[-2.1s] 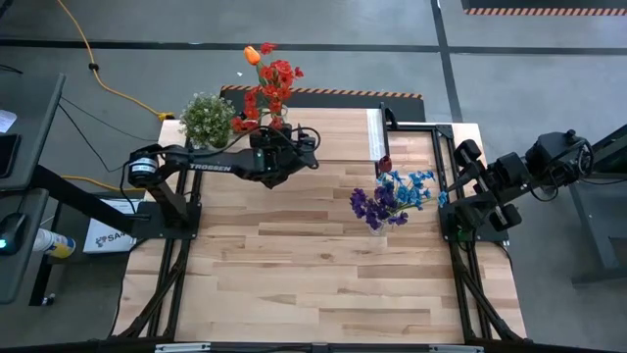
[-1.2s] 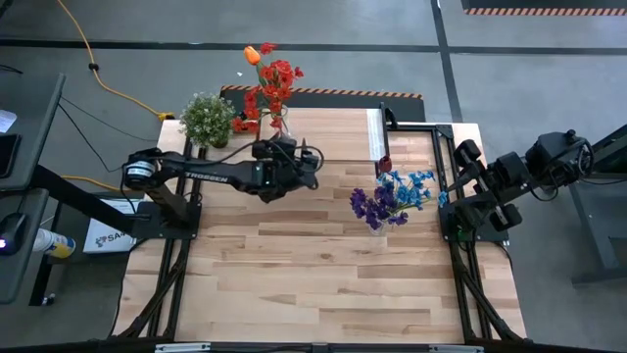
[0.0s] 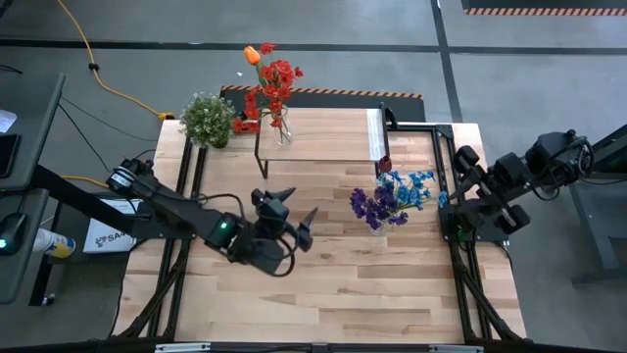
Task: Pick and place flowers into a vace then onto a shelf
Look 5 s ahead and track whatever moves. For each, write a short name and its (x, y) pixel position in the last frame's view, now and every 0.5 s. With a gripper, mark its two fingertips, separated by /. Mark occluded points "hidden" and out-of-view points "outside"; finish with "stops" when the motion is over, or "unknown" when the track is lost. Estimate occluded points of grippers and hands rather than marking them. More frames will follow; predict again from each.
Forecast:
robot's left gripper: (296, 188)/(318, 207) (300, 212)/(318, 236) (301, 217)/(318, 242) stops
robot's right gripper: (454, 211)/(447, 201) (448, 225)/(441, 217) (460, 236)/(456, 230) (468, 219)/(467, 214) (467, 200)/(466, 195) (451, 212)/(451, 206) (445, 206)/(445, 204) (435, 219)/(435, 217) (424, 206)/(426, 204) (418, 206)/(420, 203) (412, 218)/(414, 215)

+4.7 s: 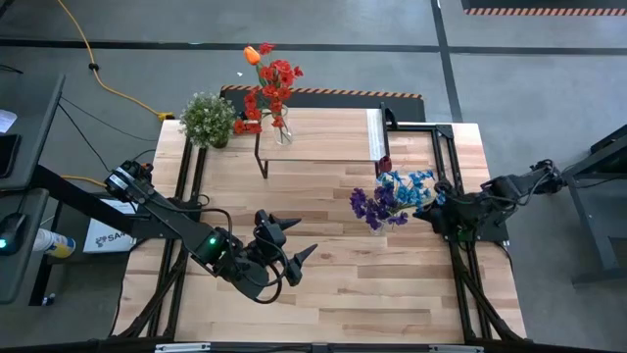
robot's right gripper: (413, 215)/(415, 211) (409, 223)/(411, 219) (410, 232)/(410, 227) (416, 226)/(417, 222) (425, 230)/(425, 226) (421, 230)/(421, 227) (419, 229)/(420, 226) (404, 237)/(405, 235) (400, 233)/(401, 231) (398, 220)/(399, 219) (396, 218)/(398, 217)

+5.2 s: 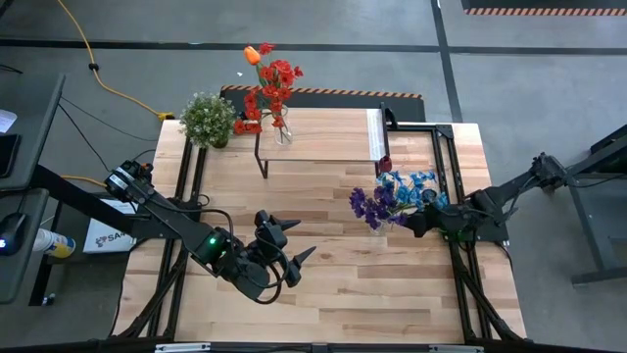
robot's right gripper: (395, 221)/(397, 219) (395, 226)/(397, 223) (395, 227)/(396, 223) (394, 228)/(396, 224) (393, 230)/(395, 222) (389, 234)/(391, 224) (387, 229)/(390, 220) (386, 225)/(389, 215) (386, 228)/(388, 216) (383, 227)/(385, 215) (382, 224)/(383, 213)

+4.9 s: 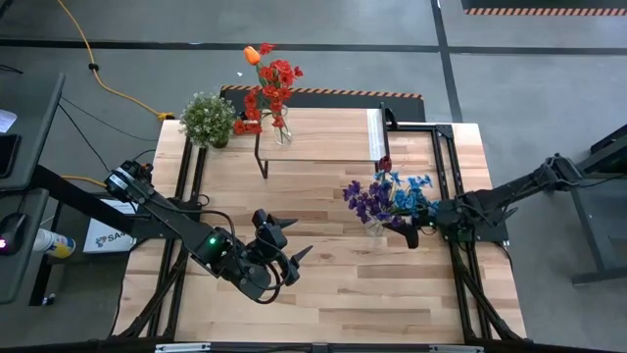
glass vase with blue and purple flowers: (385, 200) (382, 199) (379, 199) (376, 199) (374, 199) (372, 199) stops
robot's right gripper: (382, 225)/(384, 213) (378, 225)/(380, 213) (376, 227)/(378, 215) (375, 227)/(377, 215) (374, 224)/(375, 212) (374, 223)/(374, 210) (369, 224)/(369, 211) (367, 225)/(367, 213) (367, 225)/(367, 213) (368, 228)/(367, 213) (367, 229)/(366, 207)

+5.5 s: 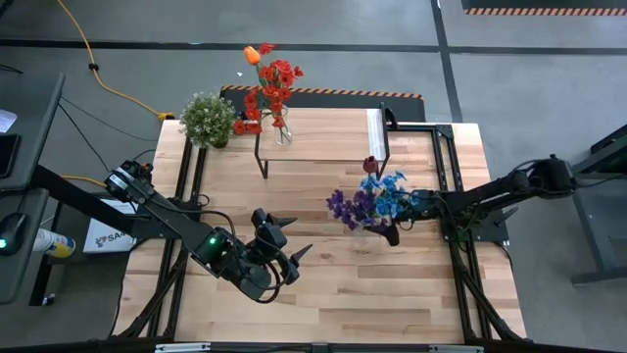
glass vase with blue and purple flowers: (366, 202) (365, 203) (364, 204) (363, 203) (362, 200) (352, 196) (311, 197) stops
robot's left gripper: (297, 219)/(313, 245) (297, 219)/(313, 245) (297, 219)/(313, 245) (297, 219)/(313, 245) (297, 219)/(313, 245) (297, 219)/(313, 244) (297, 219)/(313, 244) (298, 226)/(313, 251) (295, 249)/(309, 270) (276, 265)/(294, 282) (246, 262)/(268, 275)
robot's right gripper: (362, 227)/(362, 206) (360, 228)/(361, 207) (359, 227)/(359, 205) (359, 226)/(359, 206) (359, 224)/(359, 207) (359, 219)/(359, 211) (358, 216)/(358, 212) (358, 211)/(358, 210) (348, 219)/(347, 213) (350, 200)/(350, 193) (336, 217)/(336, 205)

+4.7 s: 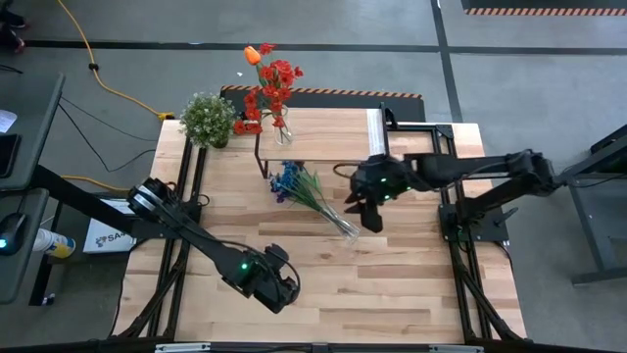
robot's left gripper: (272, 266)/(291, 282) (233, 261)/(255, 272) (215, 258)/(239, 268) (208, 254)/(233, 261) (208, 254)/(233, 261) (208, 254)/(233, 262) (208, 254)/(233, 261) (209, 254)/(234, 262) (211, 255)/(235, 263) (214, 256)/(239, 264) (218, 256)/(242, 264)
robot's right gripper: (346, 210)/(345, 202) (332, 220)/(332, 204) (326, 221)/(330, 203) (327, 213)/(332, 198) (326, 217)/(332, 202) (326, 218)/(332, 202) (327, 216)/(333, 201) (327, 217)/(332, 202) (326, 219)/(332, 204) (328, 225)/(333, 211) (325, 221)/(330, 209)

